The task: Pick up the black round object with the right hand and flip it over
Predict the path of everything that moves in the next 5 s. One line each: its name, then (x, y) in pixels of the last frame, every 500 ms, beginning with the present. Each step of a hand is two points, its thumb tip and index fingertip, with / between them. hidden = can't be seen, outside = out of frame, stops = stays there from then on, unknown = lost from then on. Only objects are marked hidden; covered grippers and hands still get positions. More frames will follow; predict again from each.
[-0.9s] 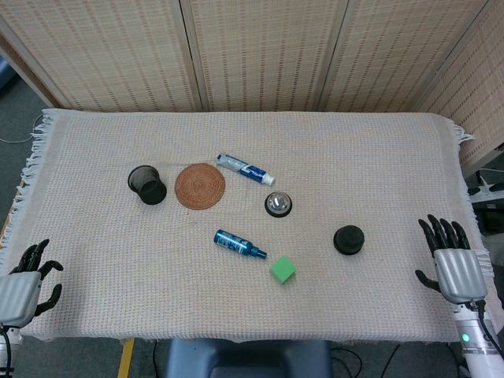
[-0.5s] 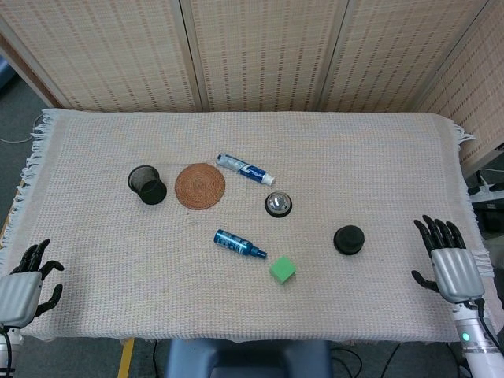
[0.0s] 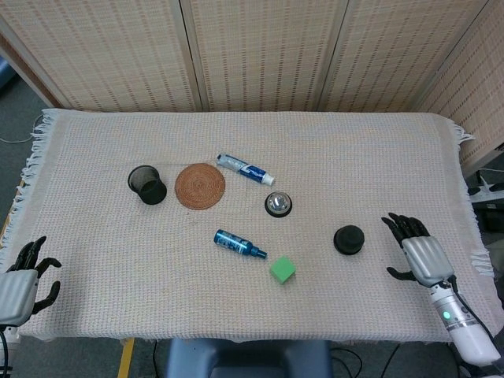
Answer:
black dice cup cover: (350, 239) (350, 239) (350, 239) (347, 240) (360, 238) (359, 224) (384, 221) (403, 222) (374, 224) (364, 236) (362, 239)
black round base with white dice: (348, 241) (348, 241) (348, 241) (345, 242) (359, 239) (358, 226) (383, 222) (402, 224) (368, 224) (362, 238) (361, 240)
right robot hand: (388, 269)/(383, 218) (363, 257)/(356, 210) (347, 257)/(339, 213) (351, 255)/(345, 223) (365, 253)/(360, 224) (364, 241)/(359, 208) (388, 238)/(387, 204) (407, 239)/(407, 205) (377, 243)/(373, 205) (369, 253)/(364, 221) (367, 255)/(363, 224)

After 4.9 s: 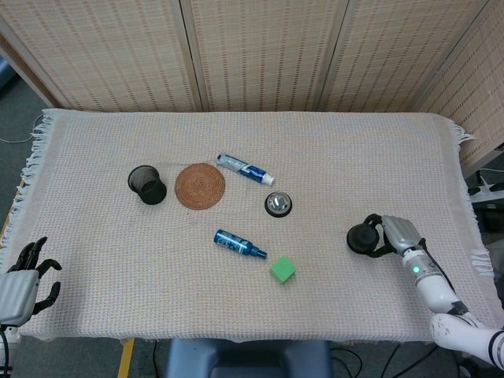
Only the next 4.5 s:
black dice cup cover: (362, 239) (361, 240) (367, 246) (369, 245) (369, 245) (369, 242) (381, 246) (391, 257) (395, 264) (395, 264)
right robot hand: (368, 254)/(363, 224) (366, 256)/(362, 226) (373, 261)/(367, 231) (374, 260)/(369, 218) (371, 260)/(364, 227) (370, 257)/(364, 226) (381, 261)/(377, 230) (393, 272)/(388, 234) (402, 273)/(398, 227) (412, 261)/(413, 211)

